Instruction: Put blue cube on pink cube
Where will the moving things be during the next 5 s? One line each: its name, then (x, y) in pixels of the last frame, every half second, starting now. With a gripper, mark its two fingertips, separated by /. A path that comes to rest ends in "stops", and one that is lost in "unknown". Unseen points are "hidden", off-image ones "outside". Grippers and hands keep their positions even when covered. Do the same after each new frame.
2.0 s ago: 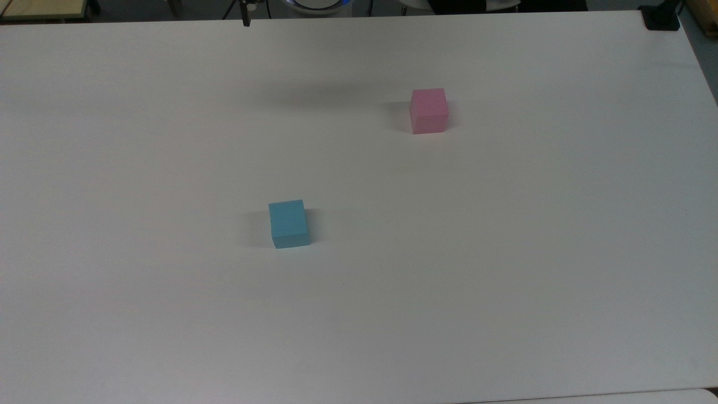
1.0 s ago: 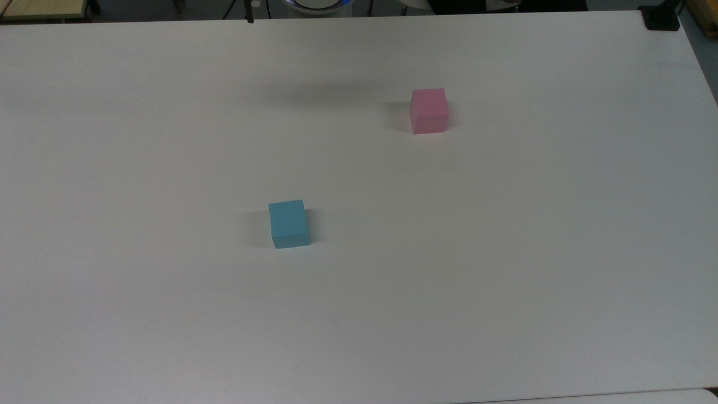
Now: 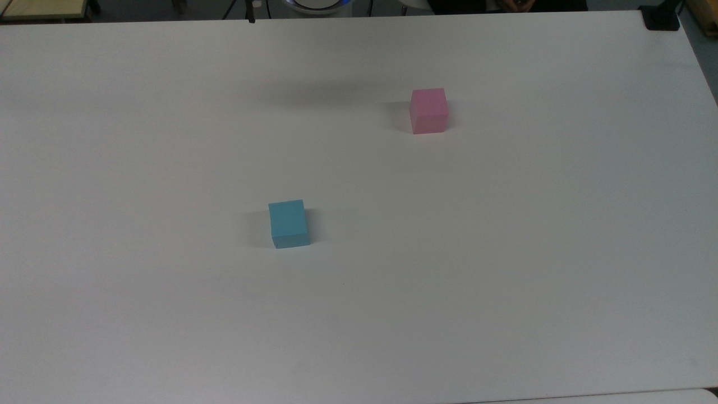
gripper: (186, 13)/(250, 20) (187, 13)/(250, 20) (185, 12)/(248, 19) (185, 12)/(248, 20) (187, 23)/(250, 30) (221, 79)/(281, 80) (244, 144)/(300, 145) (258, 177)/(313, 178) (265, 198)/(317, 198) (259, 209)/(311, 209) (257, 216)/(308, 216)

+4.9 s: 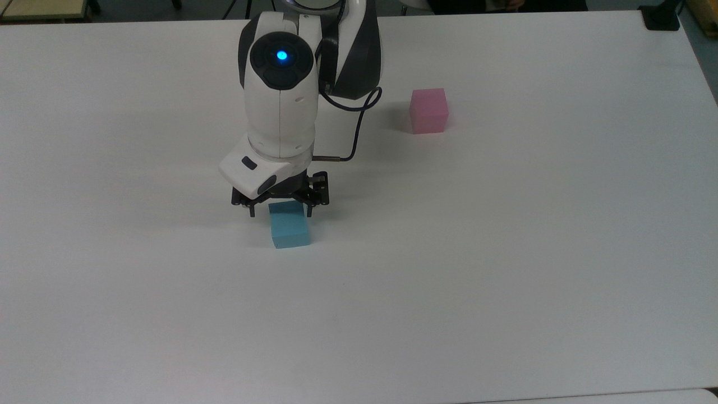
blue cube: (289, 223) (282, 226) (263, 209) (238, 131) (230, 56) (287, 38) (372, 37) (427, 58) (434, 82) (433, 88) (432, 92)
gripper: (257, 214)/(308, 214) (267, 222)/(298, 222) (247, 205)/(279, 207) (221, 125)/(256, 128) (209, 42)/(246, 45) (261, 24)/(298, 24) (349, 22)/(383, 18) (413, 55)/(443, 51) (422, 78)/(450, 77) (419, 82)/(448, 80) (408, 79)/(455, 79)

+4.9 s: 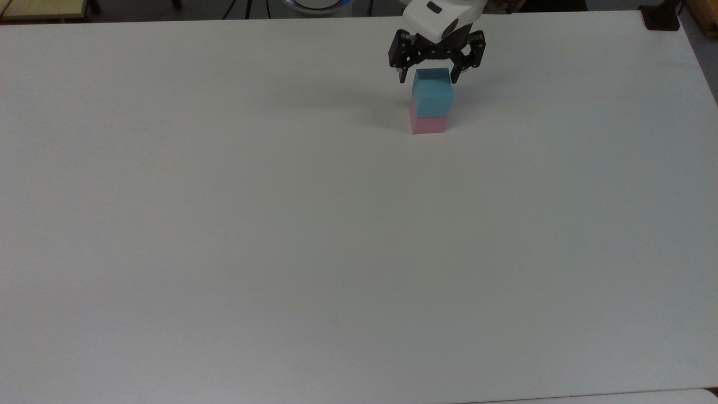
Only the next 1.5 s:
gripper: (407, 79)/(454, 79) (380, 69)/(432, 76) (256, 35)/(317, 48) (208, 29)/(271, 40)

